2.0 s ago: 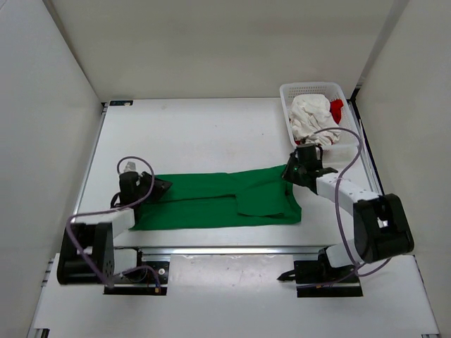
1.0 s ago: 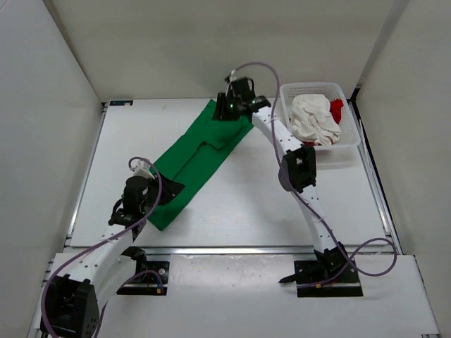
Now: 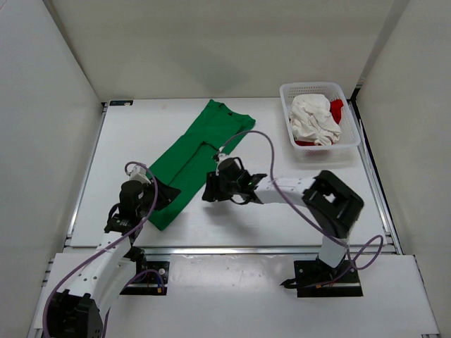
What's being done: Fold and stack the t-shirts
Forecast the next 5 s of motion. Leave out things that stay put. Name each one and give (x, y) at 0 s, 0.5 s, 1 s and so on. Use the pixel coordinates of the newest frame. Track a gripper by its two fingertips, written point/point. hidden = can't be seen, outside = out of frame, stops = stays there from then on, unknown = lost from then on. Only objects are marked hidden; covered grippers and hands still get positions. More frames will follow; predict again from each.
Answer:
green t-shirt: (192, 162) (192, 162) (211, 168) (218, 170) (219, 170) (219, 172) (220, 174) (222, 160) (223, 153) stops
robot's left gripper: (174, 193)/(179, 190) (173, 191)/(178, 188) (178, 195)/(183, 192) (181, 216)/(190, 214) (177, 223)/(188, 221) (185, 224)/(185, 224) (185, 224)/(185, 224) (188, 187)/(188, 187) (195, 159)/(195, 159) (190, 153)/(196, 149) (199, 178)/(205, 175)
robot's right gripper: (203, 198)/(209, 197) (187, 201)/(188, 201) (229, 198)/(229, 198) (252, 222)/(258, 222) (243, 232)/(248, 232) (241, 238)/(241, 238) (245, 236)/(245, 236) (248, 186)/(248, 186) (251, 158)/(251, 158) (249, 152)/(252, 154) (242, 178)/(242, 178)

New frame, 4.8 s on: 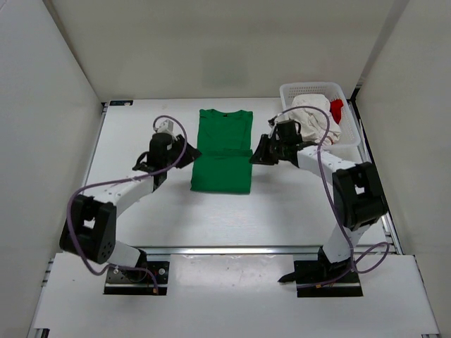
green t-shirt: (223, 152) (223, 155) (220, 168) (221, 168) (221, 168) (222, 169) (225, 167) (230, 161) (231, 160) (222, 181) (220, 186)
robot's left gripper: (195, 156)/(200, 153) (197, 190)/(201, 188) (183, 202)/(193, 197) (188, 208)/(196, 205) (196, 207)/(196, 207) (187, 215)/(187, 215) (190, 158)/(190, 158) (202, 142)/(208, 139) (218, 157)/(222, 155) (205, 199)/(210, 196) (205, 174)/(209, 171)
robot's right gripper: (249, 161)/(251, 161) (245, 191)/(245, 191) (247, 203)/(252, 204) (248, 207)/(252, 207) (248, 207)/(248, 207) (246, 230)/(246, 230) (250, 157)/(250, 157) (258, 142)/(262, 144) (245, 168)/(247, 168) (246, 200)/(246, 200) (240, 171)/(240, 171)

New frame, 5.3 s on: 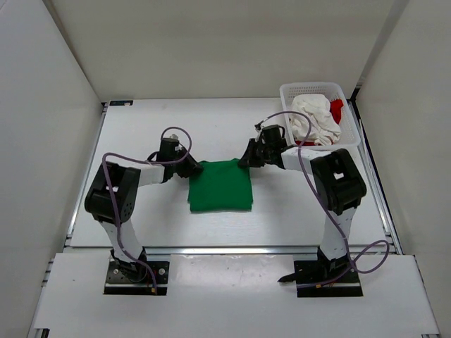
green t-shirt: (220, 186) (218, 185) (218, 184) (227, 175) (178, 148) (124, 120) (119, 118) stops
white t-shirt: (314, 120) (314, 120) (314, 120) (314, 120) (314, 120) (314, 120) (314, 120) (314, 120) (314, 120) (314, 120) (308, 112)
robot's left gripper: (198, 170)/(202, 167) (190, 164)/(195, 159) (182, 188)/(195, 181) (209, 168)/(209, 167) (119, 131)/(119, 130) (116, 128)/(116, 126) (121, 140)/(120, 122) (140, 137)/(141, 129) (233, 185)/(238, 184) (223, 211)/(228, 210) (218, 203)/(224, 202)
robot's right gripper: (239, 163)/(239, 163) (241, 165)/(241, 165) (238, 167)/(246, 168) (249, 186)/(256, 187) (241, 196)/(248, 197) (235, 199)/(241, 200) (230, 201)/(239, 202) (243, 177)/(243, 177) (308, 119)/(312, 121) (308, 130)/(313, 131) (317, 94)/(317, 94)

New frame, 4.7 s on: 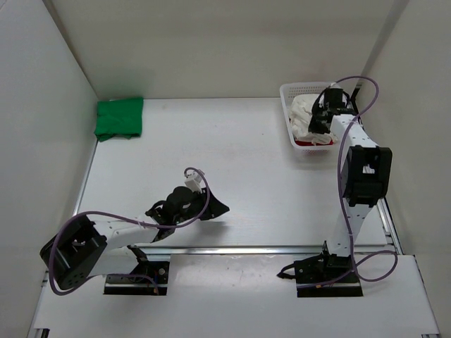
white t-shirt: (314, 120) (305, 108) (217, 163) (220, 197) (218, 195) (218, 195) (218, 195) (215, 192) (205, 170) (207, 169) (212, 173)
robot's left gripper: (224, 208)/(229, 208) (213, 197)/(218, 195) (186, 196)/(192, 191) (175, 191)/(182, 185) (185, 202)/(198, 199) (196, 213)/(209, 214) (202, 210)/(203, 210) (187, 170)/(187, 170) (144, 116)/(144, 116) (158, 113)/(159, 113) (163, 120)/(170, 115)
robot's right gripper: (311, 129)/(311, 129) (294, 75)/(294, 75) (257, 67)/(257, 67) (253, 121)/(259, 123) (239, 200)/(241, 200) (249, 200)/(256, 200) (247, 203)/(248, 203) (246, 175)/(246, 175) (274, 129)/(274, 129) (278, 145)/(278, 145) (267, 123)/(273, 124)

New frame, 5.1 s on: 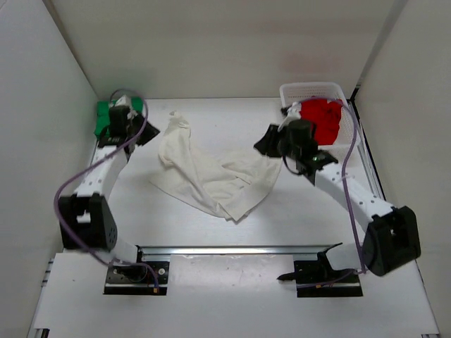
white t-shirt: (213, 174) (213, 174) (213, 174) (213, 174) (213, 174) (213, 174) (213, 174) (213, 174) (216, 172) (219, 170) (222, 167)
robot's left gripper: (155, 134)/(159, 130) (148, 187)/(152, 182) (145, 181)/(151, 173) (149, 179)/(152, 176) (149, 178)/(150, 177) (164, 180)/(165, 179) (167, 184)/(168, 183) (169, 184)/(170, 184) (177, 168)/(178, 168) (115, 102)/(115, 102) (119, 93)/(119, 92)
robot's right gripper: (256, 145)/(258, 145) (242, 200)/(243, 199) (244, 203)/(245, 202) (245, 202)/(246, 201) (244, 209)/(247, 209) (238, 222)/(244, 221) (235, 220)/(239, 220) (236, 218)/(236, 218) (247, 195)/(247, 195) (313, 79)/(313, 79) (291, 55)/(291, 55)

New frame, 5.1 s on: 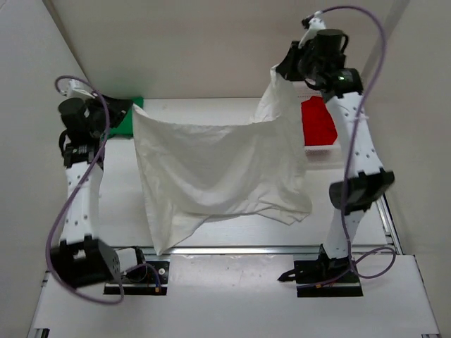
white t-shirt: (223, 167) (214, 101) (210, 91) (215, 151) (218, 161) (217, 159) (215, 149) stops
robot's left gripper: (129, 102)/(130, 101) (104, 56)/(104, 55) (90, 78)/(90, 78) (136, 181)/(136, 180) (138, 187)/(138, 187) (137, 188)/(137, 187) (134, 168)/(135, 168) (137, 160)/(137, 160) (131, 179)/(135, 173) (141, 196)/(145, 188) (145, 184)/(145, 184)
robot's right gripper: (278, 68)/(278, 68) (290, 27)/(290, 27) (312, 59)/(312, 59) (287, 197)/(287, 197) (283, 218)/(283, 218) (285, 173)/(285, 173) (283, 136)/(283, 136) (277, 124)/(277, 124) (277, 127)/(278, 127) (280, 164)/(283, 166) (291, 172)/(297, 177)

